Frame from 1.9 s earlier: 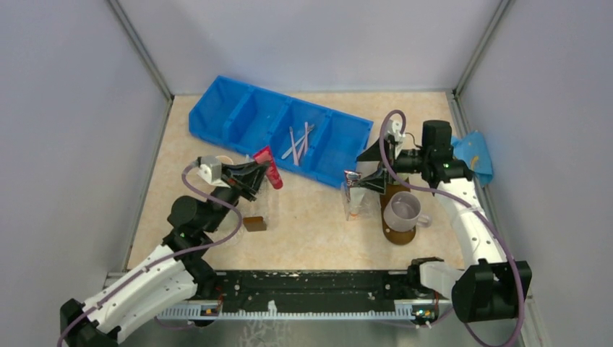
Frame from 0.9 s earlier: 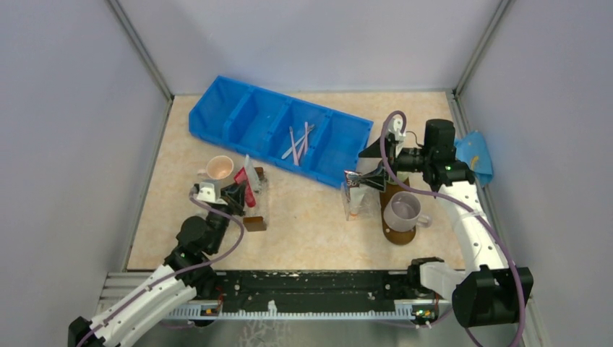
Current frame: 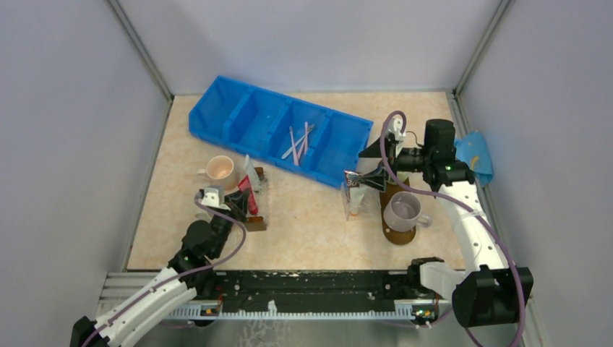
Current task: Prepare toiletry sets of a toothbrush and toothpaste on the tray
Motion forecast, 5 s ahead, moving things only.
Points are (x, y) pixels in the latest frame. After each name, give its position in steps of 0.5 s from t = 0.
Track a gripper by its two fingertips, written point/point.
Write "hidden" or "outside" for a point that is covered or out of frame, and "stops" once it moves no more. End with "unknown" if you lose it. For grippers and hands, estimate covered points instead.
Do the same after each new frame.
robot's left gripper: (247, 189)/(249, 189) (246, 190)/(249, 191) (240, 186)/(253, 187) (232, 172)/(255, 177) (264, 138)/(290, 146) (291, 99)/(314, 105) (294, 101)/(310, 104) (292, 122)/(299, 123) (291, 129)/(299, 130) (293, 140)/(301, 142) (297, 142)/(303, 144)
robot's right gripper: (354, 178)/(358, 155) (354, 178)/(358, 155) (354, 178)/(358, 155) (354, 179)/(358, 155) (355, 178)/(359, 155) (369, 164)/(377, 143) (376, 160)/(386, 142) stops

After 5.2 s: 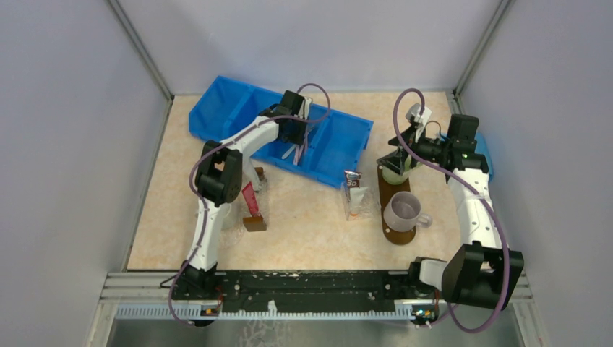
pink toothbrush: (298, 146) (298, 146) (296, 145) (291, 137) (304, 128) (324, 134) (347, 146) (354, 149) (357, 151) (367, 152) (393, 148)
robot's left gripper: (299, 142)/(303, 143) (300, 142)/(302, 143) (300, 142)/(300, 142) (293, 126)/(293, 126) (298, 116)/(298, 116) (326, 129)/(326, 129) (352, 142)/(352, 142) (356, 144)/(356, 144) (359, 147)/(359, 147) (354, 140)/(355, 156) (341, 133)/(349, 158)
robot's right gripper: (377, 159)/(388, 142) (377, 159)/(388, 142) (377, 159)/(388, 142) (377, 159)/(387, 142) (374, 160)/(382, 142) (371, 159)/(376, 142) (366, 149)/(371, 132) (361, 146)/(364, 128) (356, 138)/(356, 137) (363, 139)/(363, 139) (403, 132)/(403, 132)

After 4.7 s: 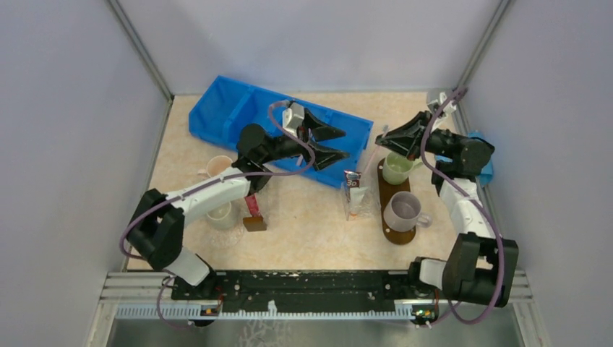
pink toothbrush: (374, 152) (403, 146) (415, 145) (413, 147) (405, 149) (399, 150) stops
robot's left gripper: (346, 134)/(350, 154) (335, 138)/(343, 164) (330, 144)/(339, 171) (329, 143)/(337, 172) (328, 143)/(336, 172) (327, 142)/(335, 171) (310, 107)/(329, 129) (295, 89)/(314, 100) (294, 112)/(300, 115) (295, 128)/(301, 131) (296, 135)/(302, 139)
robot's right gripper: (376, 138)/(376, 137) (415, 130)/(416, 130) (423, 129)/(424, 129) (412, 136)/(413, 136) (408, 142)/(413, 140) (411, 142)/(421, 137) (407, 143)/(417, 137) stops

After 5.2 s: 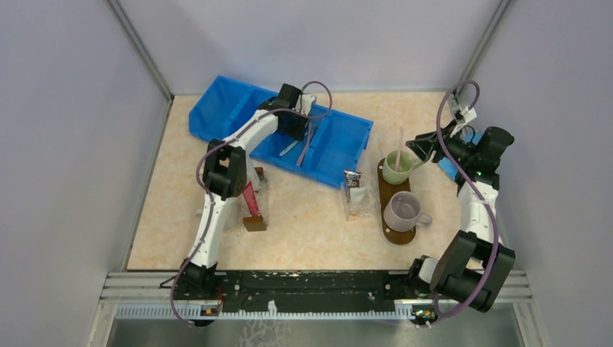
pink toothbrush: (308, 140) (307, 140) (305, 141) (305, 141) (305, 141) (300, 145) (295, 145) (293, 142) (287, 134) (293, 123) (322, 135)
robot's left gripper: (297, 136)/(303, 140) (299, 140)/(299, 140) (295, 139)/(295, 139) (294, 129)/(296, 130) (300, 129)/(305, 131) (304, 133)/(307, 134) (303, 133)/(303, 133) (299, 133)/(299, 133) (294, 117)/(294, 117) (295, 106)/(295, 106) (321, 115)/(321, 115)
robot's right gripper: (407, 141)/(416, 136) (407, 141)/(416, 136) (407, 141)/(416, 136) (407, 141)/(416, 136) (407, 141)/(416, 136) (407, 141)/(416, 136) (407, 141)/(416, 135) (407, 141)/(416, 135) (407, 140)/(415, 134) (388, 144)/(395, 134) (367, 157)/(372, 136)

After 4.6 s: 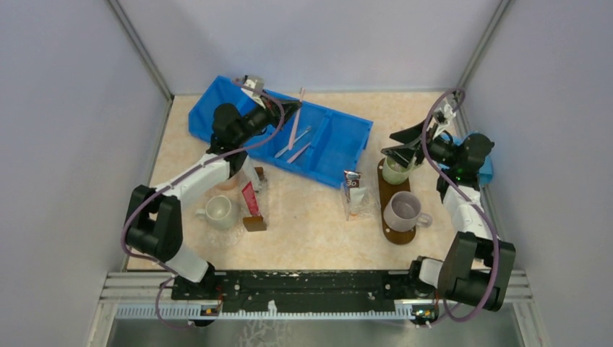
pink toothbrush: (296, 120) (333, 142) (344, 145) (353, 148) (359, 148) (363, 146) (366, 144) (362, 140) (358, 136) (359, 138) (365, 141)
robot's left gripper: (300, 103)/(300, 103) (337, 126)/(337, 126) (350, 130)/(350, 130) (357, 135)/(357, 135) (356, 128)/(355, 140) (364, 143)/(362, 152) (368, 151)/(368, 151) (361, 141)/(361, 141) (361, 141)/(361, 141) (362, 144)/(362, 144) (364, 140)/(363, 152)
robot's right gripper: (382, 148)/(389, 135) (363, 159)/(367, 138) (350, 164)/(352, 145) (341, 164)/(341, 159) (346, 163)/(346, 162) (352, 161)/(352, 160) (352, 162)/(352, 159) (369, 163)/(371, 145) (374, 140)/(377, 122) (359, 133)/(360, 121) (357, 131)/(357, 130)

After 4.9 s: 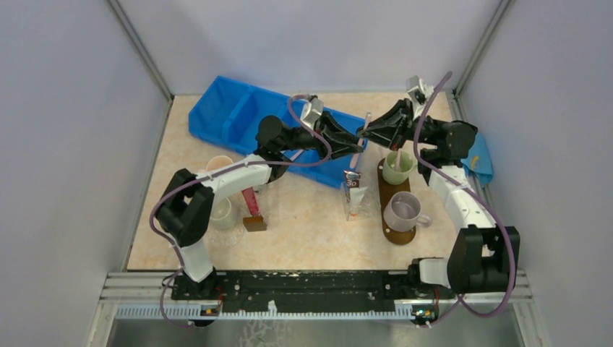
pink toothbrush: (361, 141) (391, 144) (413, 164) (418, 175) (412, 187) (410, 192) (408, 198) (403, 205) (397, 212) stops
robot's left gripper: (364, 143)/(364, 149) (337, 125)/(343, 154) (328, 116)/(339, 144) (326, 115)/(339, 142) (323, 114)/(337, 141) (313, 108)/(330, 132) (306, 104)/(324, 127) (302, 104)/(321, 127) (304, 101)/(321, 120) (306, 109)/(317, 118) (301, 111)/(308, 115)
robot's right gripper: (356, 131)/(356, 130) (386, 132)/(387, 132) (412, 151)/(412, 151) (417, 162)/(418, 162) (412, 173)/(412, 172) (411, 177)/(411, 176) (409, 180)/(411, 176) (408, 177)/(417, 165) (396, 145)/(400, 133) (381, 63)/(390, 52) (370, 147)/(381, 137)

